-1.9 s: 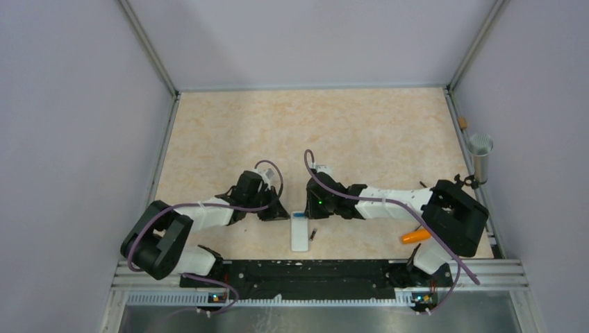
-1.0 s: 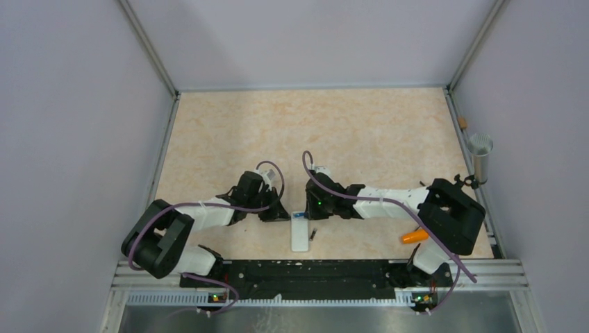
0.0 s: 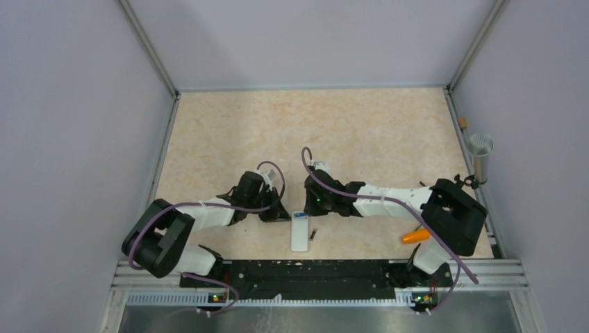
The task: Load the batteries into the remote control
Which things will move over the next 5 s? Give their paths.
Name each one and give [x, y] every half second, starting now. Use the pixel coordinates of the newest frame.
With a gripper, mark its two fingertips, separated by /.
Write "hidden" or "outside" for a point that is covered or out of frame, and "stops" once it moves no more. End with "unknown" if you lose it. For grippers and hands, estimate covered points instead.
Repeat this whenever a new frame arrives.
robot's left gripper: [290, 218]/[290, 218] [290, 218]/[290, 218] [292, 219]/[292, 219] [291, 219]/[292, 219] [282, 222]/[285, 221] [277, 227]/[281, 226] [277, 229]/[281, 228] [276, 230]/[281, 229] stops

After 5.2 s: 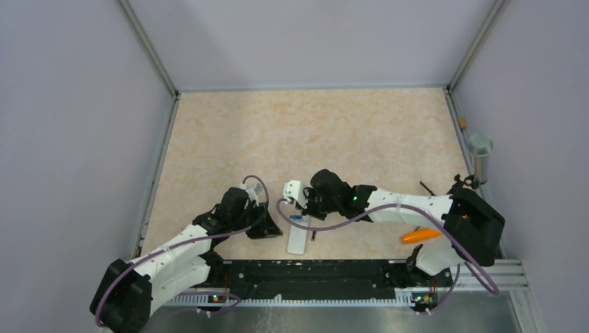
robot's right gripper: [302, 211]/[302, 210] [302, 215]/[303, 208] [304, 220]/[304, 214] [301, 221]/[300, 215] [300, 221]/[299, 216] [298, 221]/[297, 217] [298, 220]/[297, 217] [303, 218]/[303, 217] [303, 222]/[303, 219] [301, 222]/[301, 219] [298, 223]/[298, 219]

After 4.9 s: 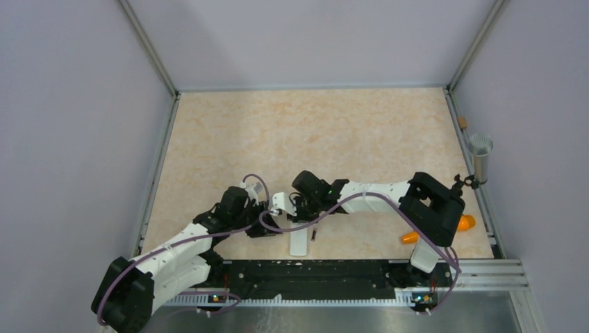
robot's left gripper: [276, 232]/[281, 231] [276, 232]/[281, 231] [276, 232]/[281, 231] [276, 233]/[281, 232] [287, 226]/[291, 224] [292, 221]/[295, 219] [293, 220]/[295, 218] [294, 218]/[294, 218] [295, 216]/[295, 216] [296, 216]/[296, 216] [290, 220]/[296, 216]

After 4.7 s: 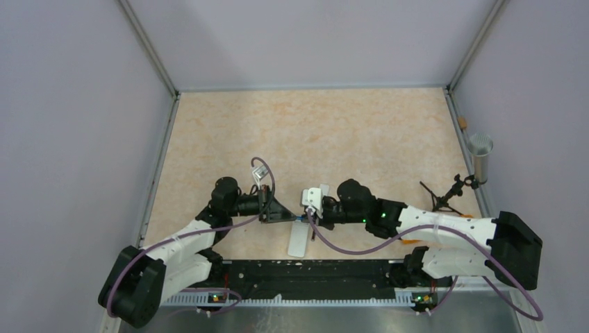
robot's left gripper: [296, 216]/[296, 216] [282, 217]/[293, 214] [276, 234]/[288, 230] [285, 246]/[296, 244] [293, 245]/[303, 244] [282, 233]/[293, 231] [286, 222]/[290, 220] [289, 220]/[291, 219] stops
robot's right gripper: [301, 218]/[301, 217] [312, 217]/[312, 216] [319, 215]/[319, 215] [318, 215]/[318, 215] [317, 217]/[317, 216] [314, 216]/[314, 215] [309, 216]/[309, 216] [307, 218]/[307, 217] stops

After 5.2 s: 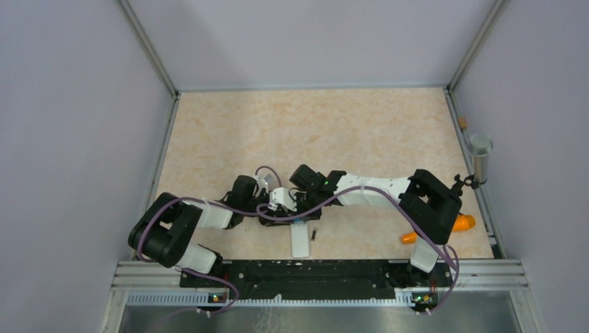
robot's right gripper: [303, 220]/[303, 218] [303, 221]/[303, 217] [303, 221]/[302, 216] [301, 217]/[301, 210] [307, 211]/[310, 204] [313, 209]/[316, 207] [305, 210]/[309, 209] [305, 213]/[309, 212] [305, 215]/[308, 214] [303, 216]/[306, 215] [303, 218]/[305, 218]

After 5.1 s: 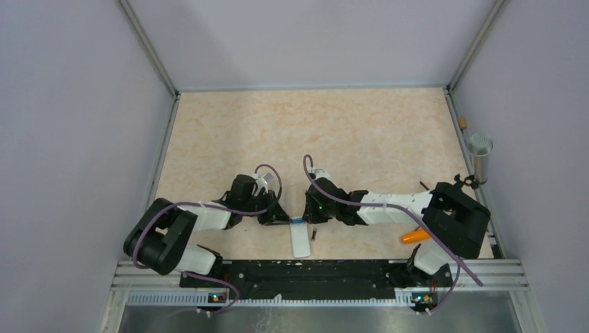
robot's right gripper: [303, 218]/[304, 218] [301, 217]/[303, 216] [295, 220]/[295, 219] [298, 220]/[301, 219] [298, 217]/[303, 216] [301, 222]/[306, 221] [300, 223]/[304, 222] [305, 227]/[309, 226] stops

